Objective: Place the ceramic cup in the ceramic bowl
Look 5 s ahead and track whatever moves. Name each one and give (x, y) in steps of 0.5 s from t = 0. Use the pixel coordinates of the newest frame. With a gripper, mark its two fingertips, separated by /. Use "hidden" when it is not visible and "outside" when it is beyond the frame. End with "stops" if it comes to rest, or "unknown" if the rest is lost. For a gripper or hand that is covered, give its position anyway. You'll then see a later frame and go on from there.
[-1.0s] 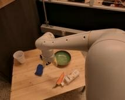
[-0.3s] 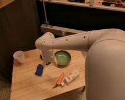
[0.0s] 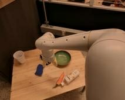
robot's right gripper: (44, 66)/(56, 64) (44, 66)/(56, 64) (44, 66)/(56, 64) (44, 66)/(56, 64) (42, 61)/(54, 60) (31, 51)/(42, 50) (21, 46)/(33, 46) (18, 49)/(30, 48) (18, 53)/(29, 52) (18, 58)/(27, 57) (21, 57)/(23, 57)

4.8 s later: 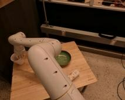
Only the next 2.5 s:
translucent white cup: (17, 59) (22, 55) (32, 51) (46, 50) (57, 52) (61, 53)
robot's right gripper: (19, 59)/(23, 58) (25, 54)/(26, 54) (36, 49)/(37, 49) (50, 49)/(51, 49) (62, 49)/(63, 50) (60, 52)/(68, 54)

